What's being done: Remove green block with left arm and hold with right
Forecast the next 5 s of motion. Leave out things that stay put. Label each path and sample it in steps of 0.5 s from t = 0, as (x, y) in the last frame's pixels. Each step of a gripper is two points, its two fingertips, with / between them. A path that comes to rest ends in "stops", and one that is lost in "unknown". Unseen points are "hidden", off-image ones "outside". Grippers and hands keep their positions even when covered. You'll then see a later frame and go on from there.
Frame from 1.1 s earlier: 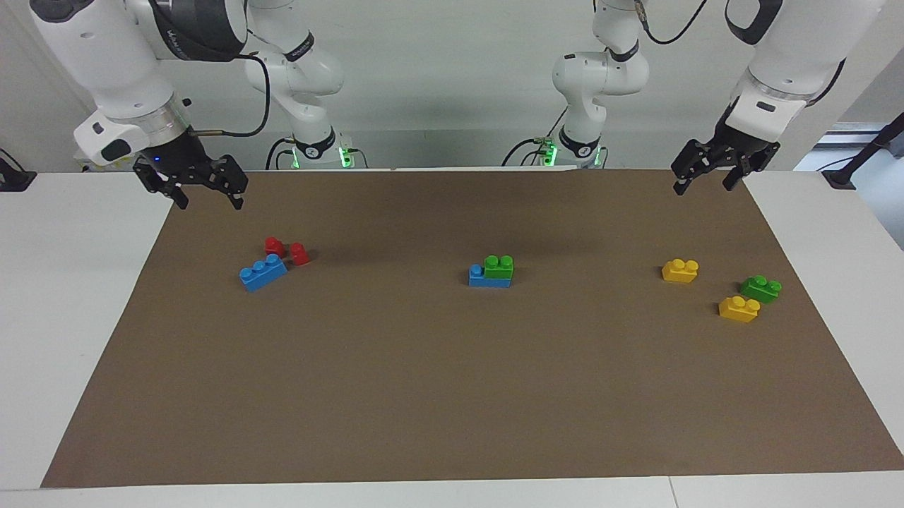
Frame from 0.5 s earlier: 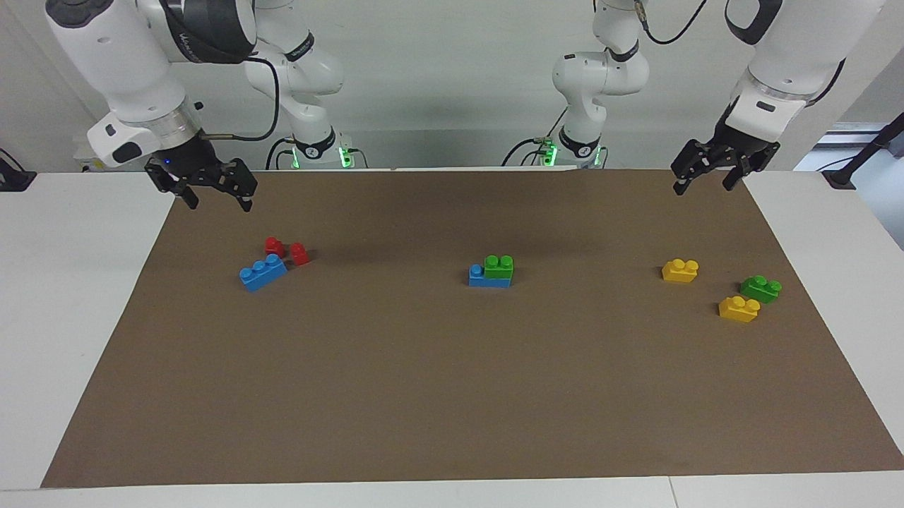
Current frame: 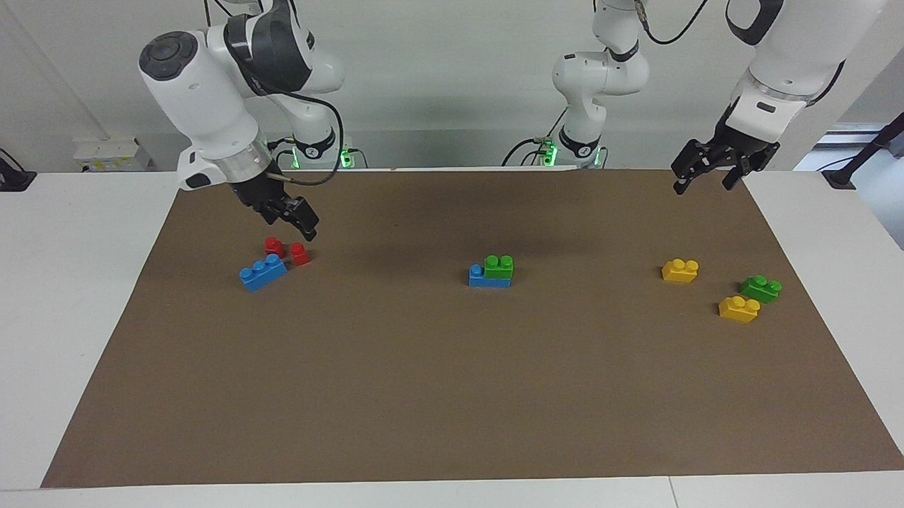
robot's left gripper: (681, 190)/(727, 186) (660, 193)/(697, 181) (591, 210)/(607, 185) (549, 222)/(548, 192) (516, 251)/(510, 220) (510, 265)/(502, 235) (510, 272)/(500, 243) (510, 276)/(500, 247) (511, 278)/(501, 250) (513, 283)/(506, 260) (508, 278)/(506, 268)
robot's right gripper: (276, 222)/(312, 237) (374, 232)/(389, 260) (428, 239)/(435, 271) (452, 256)/(455, 287) (467, 260)/(469, 291) (471, 264)/(472, 294) (476, 268)/(477, 290) (477, 274)/(478, 285) stops

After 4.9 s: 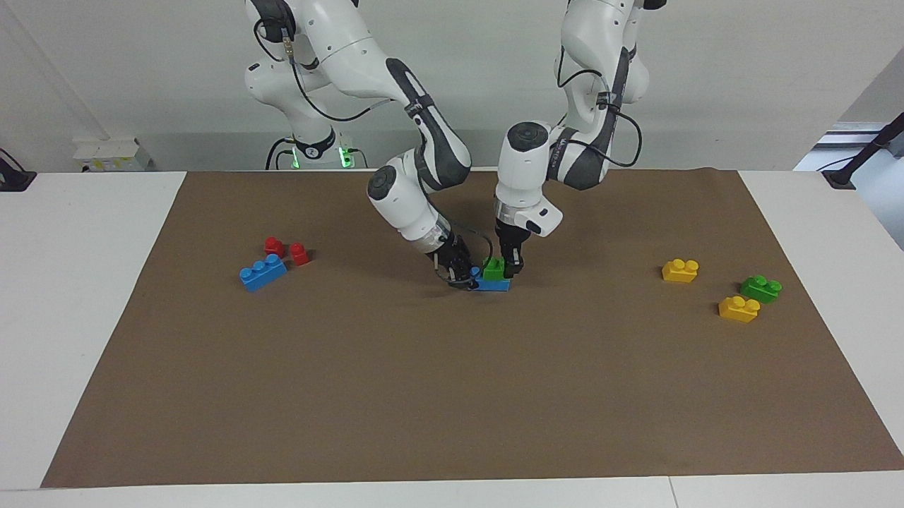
green block: (496, 270) (498, 266) (517, 249) (586, 233) (634, 241) (660, 265) (675, 290) (675, 315) (674, 323) stops
long blue block: (487, 281) (487, 281) (464, 284) (375, 296) (313, 304) (300, 303) (291, 303) stops
robot's left gripper: (508, 278)/(506, 267) (509, 276)/(506, 266) (529, 259)/(526, 248) (599, 242)/(597, 231) (658, 248)/(657, 237) (679, 276)/(679, 264) (691, 304)/(690, 293) (688, 327)/(687, 316) (688, 336)/(688, 318) (694, 341)/(699, 312) (703, 305)/(723, 280)
robot's right gripper: (476, 277)/(476, 287) (476, 277)/(476, 288) (463, 279)/(464, 291) (359, 295)/(359, 308) (286, 306)/(285, 318) (286, 302)/(285, 314) (279, 301)/(278, 314) (281, 282)/(283, 313) (253, 244)/(277, 267) (212, 199)/(258, 204) (199, 202)/(250, 202)

